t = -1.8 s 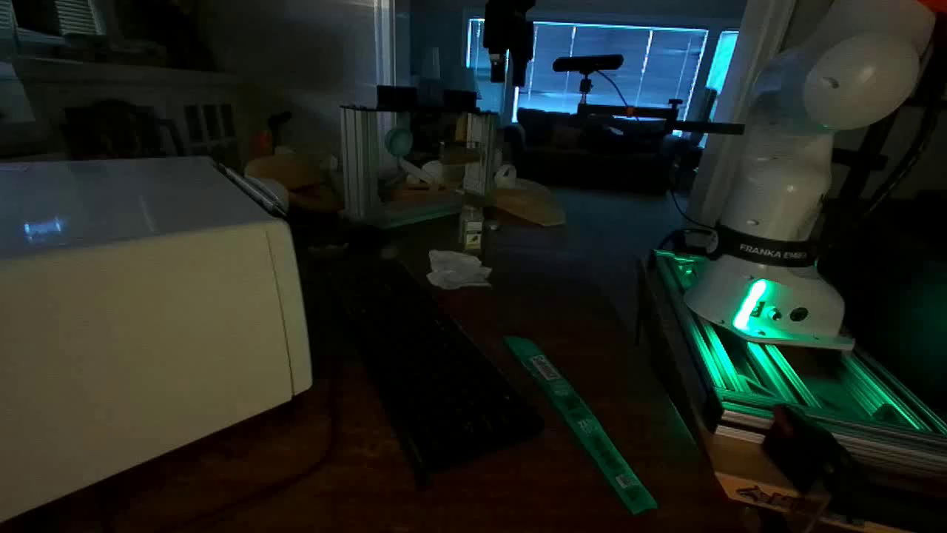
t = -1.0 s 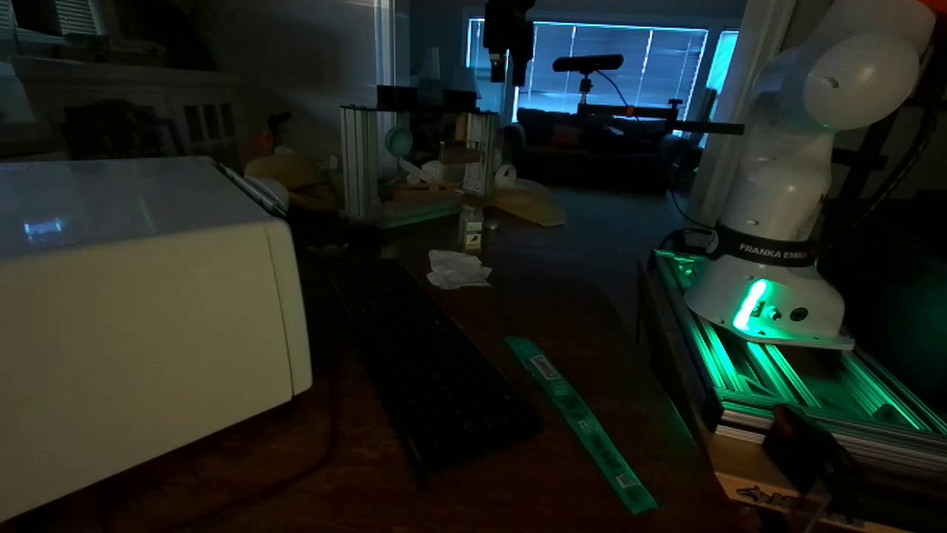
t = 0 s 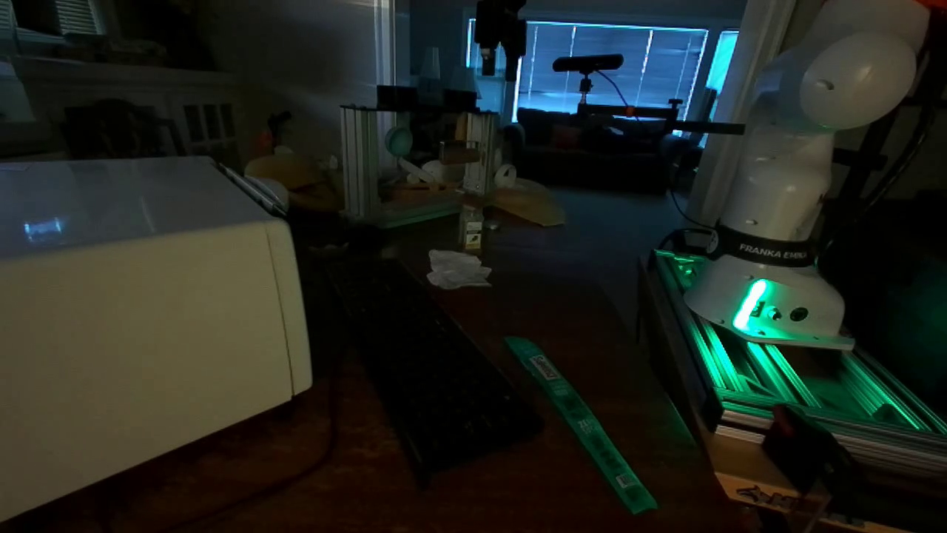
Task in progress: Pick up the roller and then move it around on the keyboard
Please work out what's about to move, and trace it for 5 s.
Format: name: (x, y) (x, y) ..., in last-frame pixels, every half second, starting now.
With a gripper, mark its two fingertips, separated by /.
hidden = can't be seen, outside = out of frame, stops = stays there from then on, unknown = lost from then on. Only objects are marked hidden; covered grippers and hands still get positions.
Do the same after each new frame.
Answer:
gripper: (510, 81)/(490, 77) (499, 74)/(477, 71) (489, 75)/(467, 75) (485, 78)/(463, 79) (485, 78)/(463, 79) (486, 87)/(464, 89) (480, 89)/(459, 91) stops

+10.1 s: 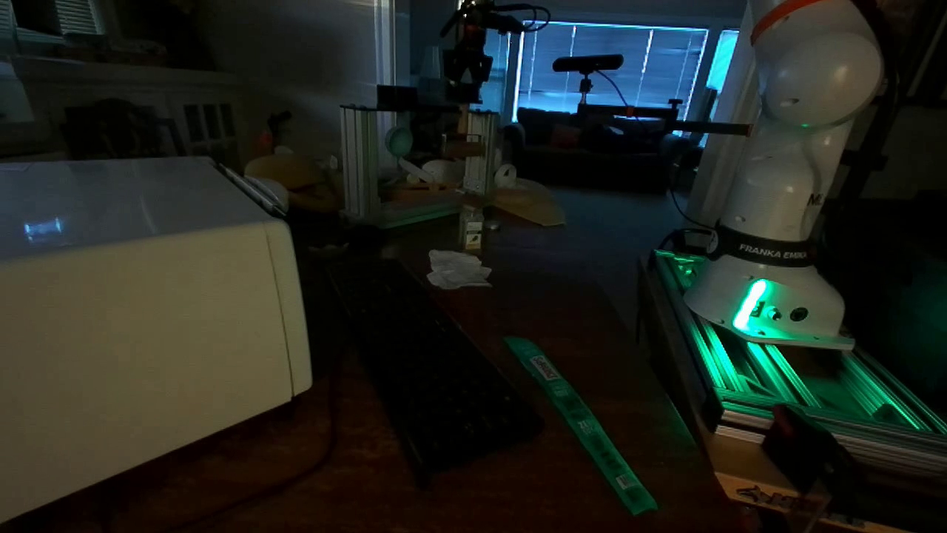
wooden roller with black grip block: (463, 121) (478, 105) (480, 98) (466, 101) (447, 109) (446, 114) (444, 119) (439, 133) (429, 162) (420, 177) (412, 192)
gripper: (474, 98)/(458, 98) (494, 81)/(478, 81) (500, 77)/(482, 77) (480, 62)/(457, 59) (462, 79)/(433, 79) (463, 81)/(433, 81) (463, 81)/(433, 81) (457, 95)/(425, 97) (445, 123)/(410, 126) (434, 138)/(398, 141) (426, 151)/(387, 154)

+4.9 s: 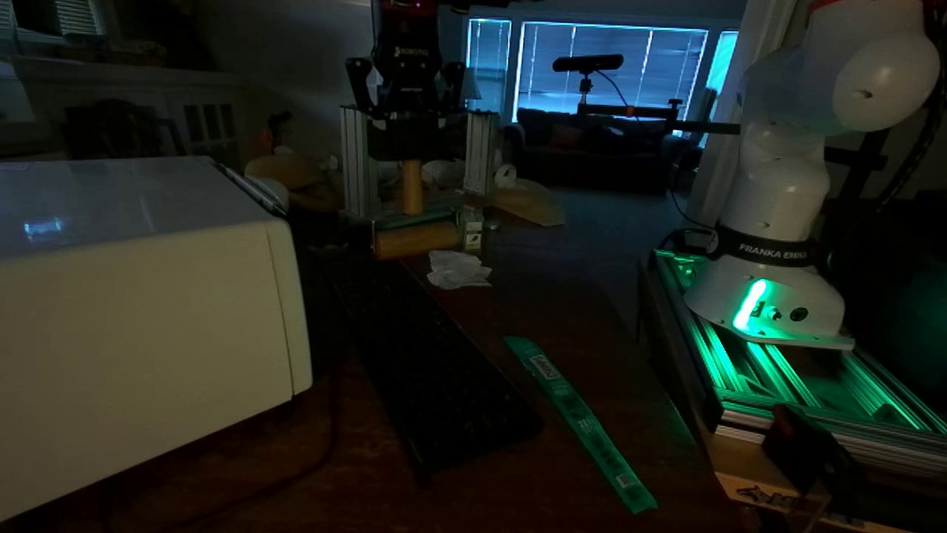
wooden roller with black grip block: (413, 188) (409, 203) (405, 218) (404, 234) (402, 248) (402, 254) (407, 265) (420, 285) (442, 309) (460, 322) (467, 322)
gripper: (429, 148)/(392, 151) (420, 165)/(380, 167) (425, 182)/(384, 183) (428, 194)/(388, 196) (425, 211)/(385, 212) (425, 215)/(385, 215) (430, 222)/(388, 222) (444, 237)/(399, 238) (466, 253)/(419, 256) (486, 260)/(437, 264) (497, 265)/(451, 269)

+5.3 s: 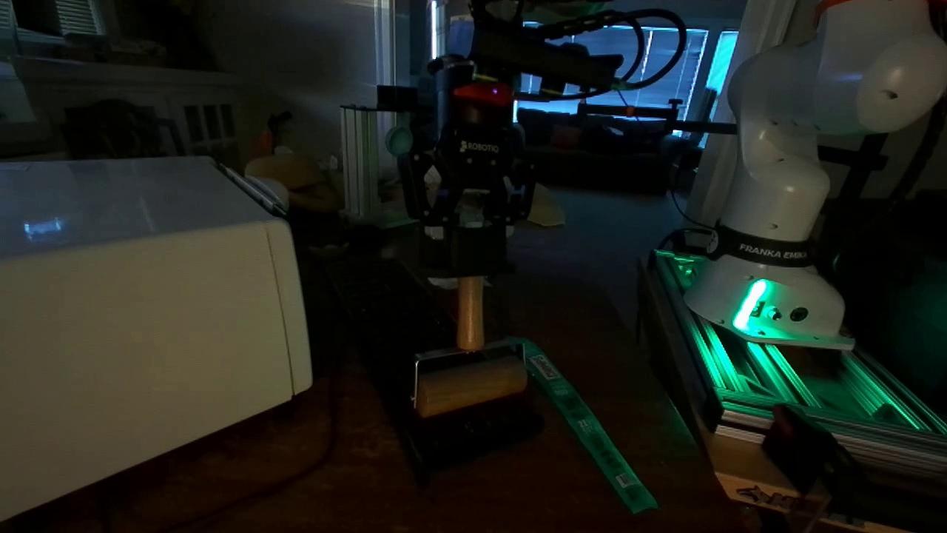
wooden roller with black grip block: (469, 321) (458, 303) (446, 280) (434, 262) (424, 249) (420, 249) (425, 267) (443, 292) (461, 314) (470, 327) (473, 325)
gripper: (493, 262)/(448, 266) (481, 251)/(438, 252) (469, 235)/(429, 235) (458, 222)/(420, 221) (445, 210)/(410, 210) (442, 211)/(406, 211) (443, 223)/(404, 224) (465, 243)/(424, 247) (482, 255)/(437, 258) (493, 265)/(447, 269) (495, 269)/(449, 274)

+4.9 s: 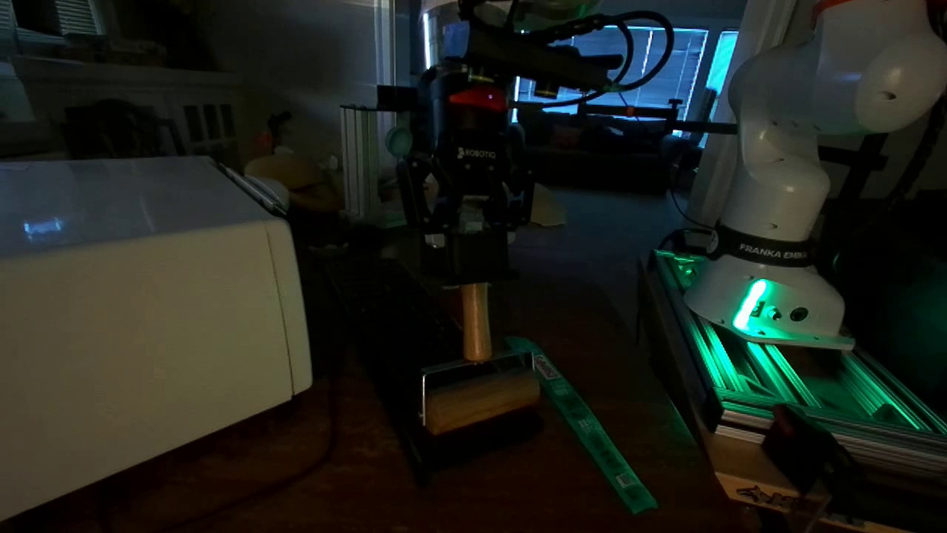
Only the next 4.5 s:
wooden roller with black grip block: (476, 330) (462, 311) (447, 289) (434, 266) (424, 249) (420, 235) (453, 186) (486, 144) (508, 120) (513, 124)
gripper: (496, 270)/(451, 275) (485, 262)/(440, 266) (466, 241)/(424, 243) (453, 223)/(414, 224) (444, 213)/(407, 212) (442, 202)/(406, 200) (470, 151)/(433, 149) (507, 105)/(478, 107) (525, 89)/(502, 91) (530, 101)/(512, 99)

